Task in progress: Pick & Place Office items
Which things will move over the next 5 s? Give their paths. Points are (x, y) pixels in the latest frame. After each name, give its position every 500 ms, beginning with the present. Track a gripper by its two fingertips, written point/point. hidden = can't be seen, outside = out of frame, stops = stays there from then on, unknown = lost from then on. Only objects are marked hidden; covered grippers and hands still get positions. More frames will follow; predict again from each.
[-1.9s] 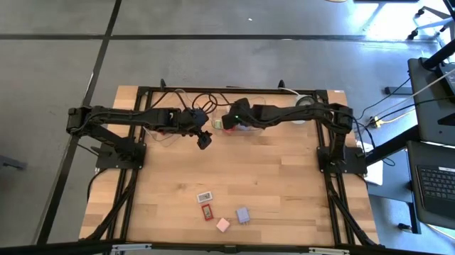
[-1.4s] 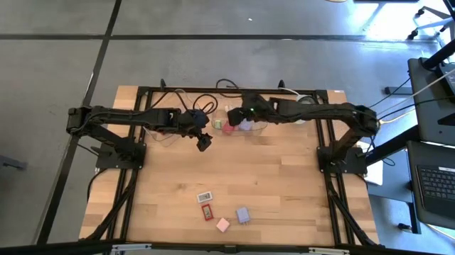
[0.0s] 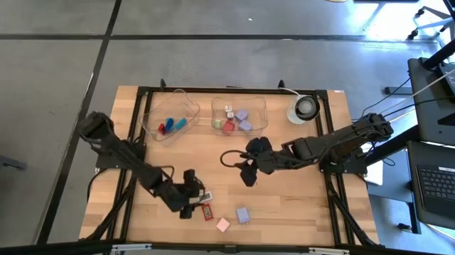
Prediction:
white rectangular eraser: (205, 197) (205, 197) (204, 197) (210, 183) (215, 161) (214, 143) (210, 127) hidden hidden hidden hidden
robot's left gripper: (205, 189)/(204, 203) (205, 190)/(205, 204) (204, 192)/(205, 202) (211, 185)/(213, 192) (218, 158)/(220, 166) (215, 151)/(216, 161) (211, 128)/(214, 137) (197, 108)/(201, 114) (178, 109)/(183, 113) (167, 119)/(173, 121) (165, 122)/(171, 123)
robot's right gripper: (235, 165)/(240, 156) (236, 170)/(241, 161) (236, 167)/(241, 158) (236, 166)/(242, 157) (236, 158)/(242, 150) (235, 149)/(242, 141) (234, 130)/(242, 124) (236, 109)/(245, 106) (235, 106)/(244, 104) (231, 110)/(240, 108) (229, 117)/(237, 112)

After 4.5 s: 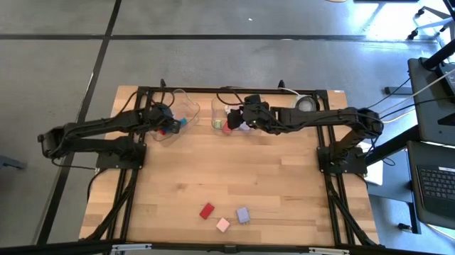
robot's left gripper: (167, 119)/(173, 121) (165, 122)/(171, 123) (170, 117)/(179, 120) (177, 114)/(184, 117) (178, 113)/(185, 117) (199, 124)/(202, 127) (204, 135)/(206, 137) (203, 144)/(204, 147) (201, 151)/(202, 155) stops
robot's right gripper: (231, 110)/(240, 108) (229, 117)/(237, 112) (229, 117)/(236, 112) (238, 145)/(243, 138) (240, 163)/(244, 155) (243, 182)/(247, 168) (233, 190)/(244, 185) (236, 208)/(246, 200) (238, 221)/(241, 207) (239, 233)/(240, 218) (241, 234)/(241, 218)

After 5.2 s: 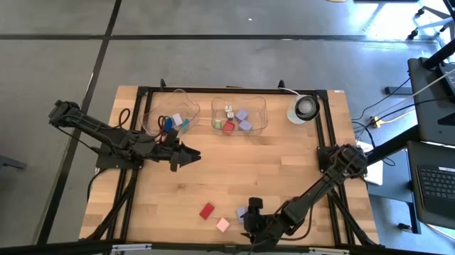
lavender block: (242, 215) (242, 214) (242, 214) (242, 214) (242, 214) (242, 210) (235, 162) hidden hidden hidden hidden
robot's left gripper: (200, 154)/(201, 158) (200, 151)/(201, 155) (200, 151)/(201, 156) (200, 148)/(202, 153) (200, 147)/(202, 152) (200, 147)/(202, 152) (200, 144)/(202, 149) (191, 124)/(196, 129) (182, 106)/(190, 112) (187, 106)/(194, 113) (186, 104)/(194, 110)
robot's right gripper: (241, 233)/(241, 217) (237, 224)/(237, 209) (235, 227)/(236, 208) (242, 226)/(241, 207) (242, 223)/(241, 207) (241, 220)/(242, 207) (226, 168)/(233, 158) (237, 122)/(248, 113) (241, 98)/(254, 92) (233, 108)/(243, 106) (232, 119)/(242, 116)

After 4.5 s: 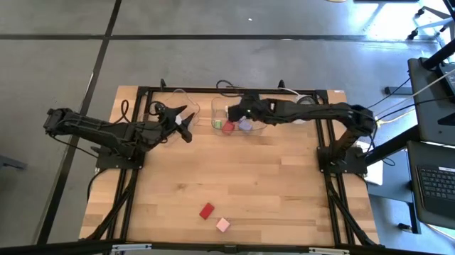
robot's left gripper: (187, 106)/(194, 113) (186, 104)/(194, 110) (185, 101)/(193, 107) (185, 101)/(193, 107) (186, 102)/(194, 108) (200, 119)/(204, 126) (209, 149)/(214, 159) (210, 188)/(213, 199) (209, 198)/(212, 210) (206, 203)/(211, 215) (205, 201)/(210, 212)
robot's right gripper: (233, 108)/(243, 106) (232, 119)/(242, 116) (233, 116)/(244, 113) (232, 117)/(246, 113) (229, 119)/(241, 115) (224, 143)/(233, 137) (230, 151)/(238, 143) (240, 165)/(246, 154) (247, 164)/(254, 154) stops

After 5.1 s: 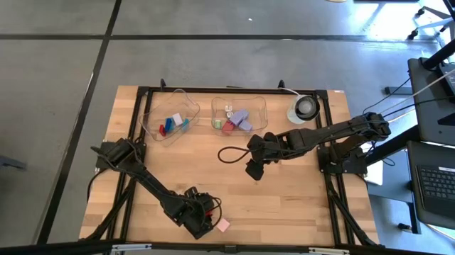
red rectangular eraser: (207, 211) (207, 211) (209, 208) (223, 193) (236, 173) (237, 155) (229, 142) (194, 115) (160, 98) (157, 110) (156, 115)
robot's left gripper: (205, 201)/(210, 212) (205, 201)/(210, 212) (207, 202)/(210, 209) (223, 190)/(228, 196) (238, 170)/(241, 178) (241, 151)/(243, 162) (234, 137)/(236, 148) (197, 109)/(202, 118) (162, 94)/(169, 100) (157, 108)/(164, 112) (154, 118)/(162, 119)
robot's right gripper: (247, 164)/(253, 153) (244, 164)/(250, 152) (244, 164)/(250, 152) (244, 163)/(250, 152) (244, 156)/(250, 144) (243, 152)/(250, 141) (243, 144)/(251, 133) (243, 132)/(253, 124) (238, 121)/(249, 114) (238, 109)/(249, 104) (238, 109)/(249, 103)

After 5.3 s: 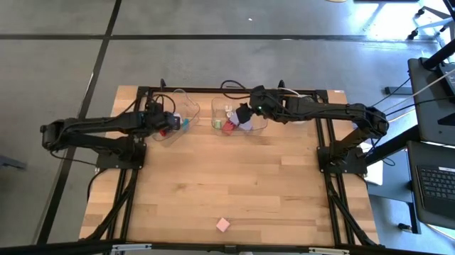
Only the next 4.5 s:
robot's left gripper: (163, 116)/(170, 117) (162, 118)/(170, 120) (168, 112)/(178, 115) (182, 121)/(190, 125) (197, 140)/(201, 147) (219, 175)/(221, 183) (227, 198)/(231, 209) (228, 206)/(232, 217) (223, 217)/(227, 228) (216, 212)/(220, 223)
robot's right gripper: (240, 104)/(251, 98) (240, 106)/(250, 99) (239, 111)/(249, 104) (236, 123)/(245, 116) (235, 151)/(238, 138) (250, 175)/(252, 162) (254, 185)/(255, 171) stops

